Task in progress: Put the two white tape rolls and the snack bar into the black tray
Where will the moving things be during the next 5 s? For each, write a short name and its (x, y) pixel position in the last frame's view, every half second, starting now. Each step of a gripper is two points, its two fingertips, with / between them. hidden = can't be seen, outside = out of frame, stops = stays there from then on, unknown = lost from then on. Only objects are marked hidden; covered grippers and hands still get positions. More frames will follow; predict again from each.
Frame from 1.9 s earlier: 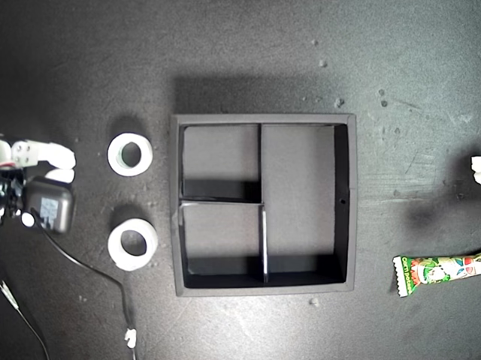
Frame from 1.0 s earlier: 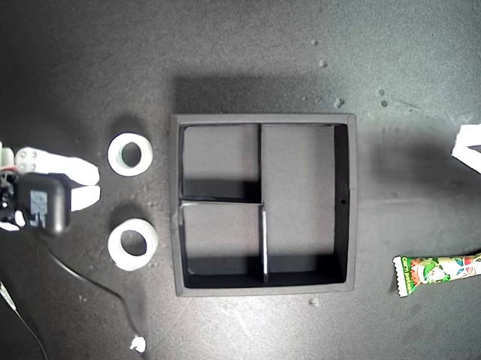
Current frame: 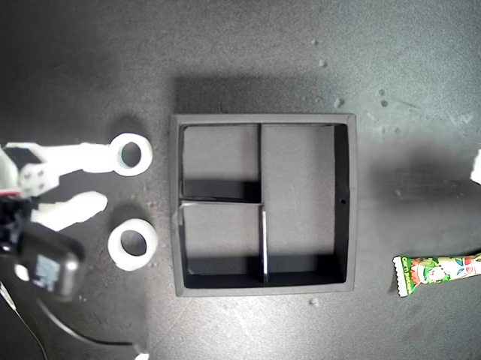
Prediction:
small white tape roll: (130, 155) (130, 155) (130, 155) (127, 151) (132, 165) (136, 178) (141, 192) (154, 214) (154, 214) (182, 211) (205, 224)
green wrapped snack bar: (473, 265) (473, 265) (473, 265) (473, 265) (472, 262) (471, 259) (470, 256) (473, 265) (449, 256) (412, 256) (359, 254)
robot's left gripper: (106, 194)/(110, 173) (111, 192)/(116, 171) (123, 191)/(128, 170) (122, 182)/(126, 161) (122, 168)/(123, 165) (117, 168)/(118, 165) (143, 207)/(144, 204) (155, 229)/(156, 226) (155, 228)/(157, 226) (179, 223)/(180, 221) (204, 237)/(205, 234)
robot's right gripper: (466, 173)/(466, 172) (472, 269)/(465, 235) (463, 300)/(456, 268) (456, 306)/(448, 276) (467, 317)/(462, 283) (462, 284)/(459, 249) (459, 261)/(459, 255) (463, 270)/(463, 267) (440, 271)/(439, 269) (400, 275)/(398, 275) (331, 277)/(329, 276)

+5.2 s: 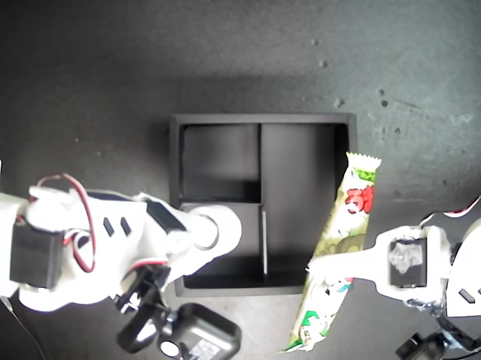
small white tape roll: (214, 229) (214, 256) (226, 259) stops
large white tape roll: hidden (132, 245) (132, 245) (132, 245) (132, 245) (132, 245) (132, 245) (132, 245) (132, 245) (132, 245) (151, 230)
green wrapped snack bar: (337, 253) (336, 251) (337, 253) (339, 261) (343, 263) (309, 232) (302, 224) (295, 215) (292, 211) stops
robot's left gripper: (212, 245)/(213, 243) (213, 267)/(215, 265) (213, 275)/(221, 262) (213, 279)/(222, 265) (211, 278)/(219, 264) (208, 277)/(216, 263) (205, 276)/(213, 262) (179, 281)/(186, 268) (132, 266)/(133, 251) (135, 271)/(137, 257) (139, 252)/(139, 249)
robot's right gripper: (327, 273)/(325, 273) (325, 272)/(324, 271) (328, 276)/(325, 275) (327, 280)/(318, 276) (331, 280)/(314, 274) (307, 252)/(298, 247) (314, 257)/(291, 246) (352, 286)/(324, 272) (417, 301)/(395, 274) (420, 312)/(399, 287) (423, 333)/(411, 319)

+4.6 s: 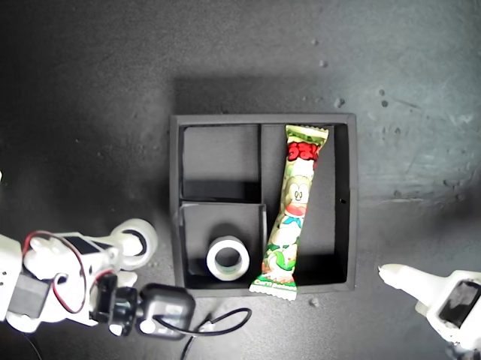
large white tape roll: (132, 245) (155, 226) (179, 208) (197, 186) (211, 170) (215, 165) stops
robot's left gripper: (137, 270)/(138, 255) (137, 249)/(137, 246) (170, 233)/(171, 230) (193, 200)/(193, 197) (205, 193)/(206, 191) (208, 193)/(215, 173) (141, 173)/(143, 164) (84, 172)/(84, 171) (86, 177)/(86, 177) (76, 176)/(75, 173) (60, 182)/(60, 182)
robot's right gripper: (420, 314)/(399, 288) (426, 346)/(416, 335) (455, 301)/(454, 301) (462, 302)/(462, 301) (462, 306)/(462, 306) outside outside (463, 198)/(463, 198) (456, 187)/(456, 187) (473, 182)/(474, 179) (474, 183)/(473, 181)

